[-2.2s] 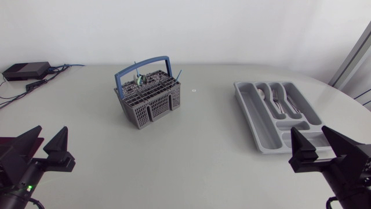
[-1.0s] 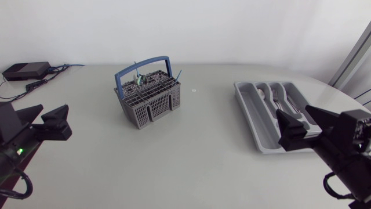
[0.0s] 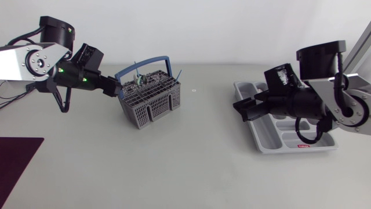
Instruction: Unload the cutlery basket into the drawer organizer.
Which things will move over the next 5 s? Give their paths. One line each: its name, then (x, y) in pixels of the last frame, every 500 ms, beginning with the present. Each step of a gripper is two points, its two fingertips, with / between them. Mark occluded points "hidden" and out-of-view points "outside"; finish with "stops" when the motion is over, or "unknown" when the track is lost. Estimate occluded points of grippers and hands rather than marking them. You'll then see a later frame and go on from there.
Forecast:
grey cutlery basket with blue handle: (148, 96) (148, 96) (144, 105) (140, 114) (136, 123) (136, 123) (136, 123) (145, 123) (158, 123) (171, 121) (174, 121)
blue straw: (173, 85) (173, 85) (170, 92) (167, 100) (165, 107) (165, 107) (165, 107) (175, 115) (188, 124) (201, 127) (205, 125)
blue straw: (140, 80) (140, 80) (135, 88) (130, 96) (126, 105) (126, 105) (126, 105) (137, 103) (153, 101) (170, 101) (173, 100)
metal spoon: (144, 87) (144, 87) (139, 95) (135, 103) (130, 111) (130, 111) (130, 111) (141, 110) (156, 109) (171, 108) (174, 107)
pale green spoon: (139, 86) (139, 86) (134, 95) (128, 103) (123, 112) (123, 112) (123, 112) (135, 111) (150, 109) (165, 107) (169, 107)
robot's left gripper: (108, 85)/(127, 93) (118, 85)/(131, 91) (120, 92)/(127, 95) (108, 116)/(114, 121) (85, 117)/(100, 129) (70, 121)/(83, 132) (97, 139)/(101, 142) (106, 133)/(108, 136) (126, 121)/(129, 123) (143, 114)/(146, 117) (122, 106)/(125, 108)
robot's right gripper: (232, 107)/(254, 98) (222, 118)/(242, 105) (218, 120)/(238, 106) (216, 121)/(236, 107) (208, 122)/(226, 108) (198, 113)/(215, 101) (183, 96)/(187, 95) (170, 108)/(170, 108) (191, 121)/(191, 121) (208, 122)/(208, 122) (221, 116)/(226, 114)

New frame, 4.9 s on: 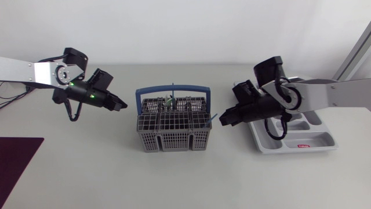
blue straw: (205, 125) (205, 125) (205, 125) (204, 126) (204, 126) (209, 123) (215, 119) (237, 103) (271, 100) (280, 102) (273, 107)
robot's left gripper: (127, 109)/(130, 111) (111, 104)/(120, 113) (117, 109)/(129, 126) (118, 109)/(129, 128) (118, 108)/(130, 127) (118, 110)/(130, 129) (122, 111)/(133, 130) stops
robot's right gripper: (220, 120)/(221, 120) (226, 124)/(240, 111) (208, 128)/(221, 110) (207, 125)/(214, 114) (209, 122)/(211, 120) (211, 120)/(211, 120) (222, 116)/(222, 116) (243, 101)/(243, 101) (277, 96)/(277, 96) (284, 94)/(284, 94) (276, 101)/(276, 101)

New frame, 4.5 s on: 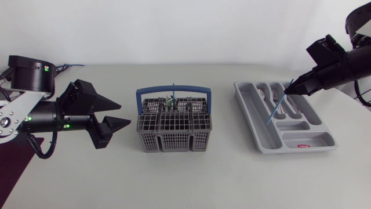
blue straw: (280, 102) (273, 107) (266, 112) (259, 117) stops
blue straw: (174, 100) (174, 100) (174, 100) (174, 100) (174, 100) (174, 100) (175, 101) (175, 102) (176, 103) (177, 105) (178, 106)
metal spoon: (174, 107) (174, 107) (174, 107) (174, 107) (174, 107) (174, 107) (175, 109) (176, 111) (176, 113) (176, 115) (176, 117)
pale green spoon: (169, 107) (169, 107) (169, 107) (169, 107) (169, 107) (169, 107) (171, 107) (174, 108) (177, 109) (179, 111) (181, 113)
robot's left gripper: (122, 111)/(134, 131) (122, 111)/(134, 131) (123, 113)/(134, 133) (123, 113)/(134, 133) (123, 113)/(134, 133) (130, 130)/(136, 141) (143, 157)/(144, 161) (144, 143)/(146, 147) (143, 122)/(144, 125) (154, 108)/(156, 110) (133, 110)/(135, 113)
robot's right gripper: (284, 94)/(284, 94) (276, 101)/(276, 101) (264, 100)/(264, 100) (254, 88)/(267, 87) (246, 84)/(263, 77) (221, 95)/(230, 91) (206, 91)/(206, 91) (200, 104)/(200, 104) (203, 122)/(203, 122) (191, 138)/(191, 138) (203, 117)/(203, 117)

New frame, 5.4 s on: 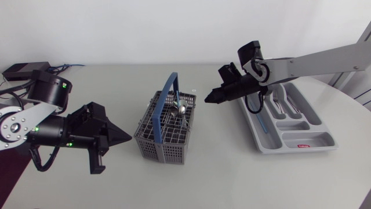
grey cutlery basket with blue handle: (166, 123) (166, 123) (165, 123) (169, 124) (175, 124) (176, 124) (176, 124) (176, 124) (176, 124) (176, 124) (179, 122)
blue straw: (179, 108) (177, 109) (176, 110) (174, 115) (176, 116) (176, 116) (177, 116) (177, 116) (177, 116) (177, 115) hidden
metal spoon: (176, 118) (174, 119) (173, 120) (174, 125) (177, 127) (178, 127) stops
pale green spoon: (182, 114) (180, 116) (179, 117) (179, 122) (181, 124) (182, 123) (183, 123) (183, 123) (183, 123) (183, 123) (187, 122)
robot's left gripper: (132, 144)/(133, 148) (140, 154)/(140, 159) (137, 146)/(137, 150) (137, 128)/(138, 131) (145, 116)/(146, 119) (132, 117)/(134, 121) (120, 121)/(125, 130) (119, 131)/(124, 140) (120, 131)/(124, 141) stops
robot's right gripper: (205, 101)/(205, 101) (194, 96)/(194, 96) (192, 102)/(192, 102) (202, 117)/(202, 117) (209, 126)/(209, 126) (219, 116)/(223, 113) (214, 113)/(231, 99) (182, 126)/(199, 107) (173, 114)/(188, 99) (173, 107)/(179, 101) (173, 100)/(173, 100)

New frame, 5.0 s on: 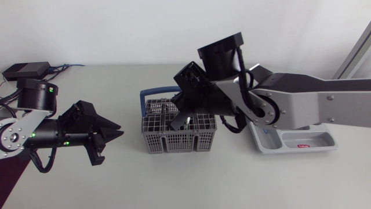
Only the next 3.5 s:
blue straw: hidden (183, 102) (233, 77) (278, 93) (267, 109) (259, 117) (260, 126) (260, 126)
robot's left gripper: (122, 132)/(126, 141) (124, 132)/(128, 142) (124, 132)/(129, 143) (130, 135)/(134, 147) (136, 131)/(140, 142) (147, 126)/(151, 136) (156, 124)/(160, 133) (167, 123)/(170, 132)
robot's right gripper: (173, 100)/(173, 100) (174, 80)/(174, 80) (218, 58)/(219, 58) (276, 74)/(276, 74) (264, 91)/(264, 91) (249, 100)/(250, 100) (242, 97)/(256, 96) (242, 118)/(255, 110)

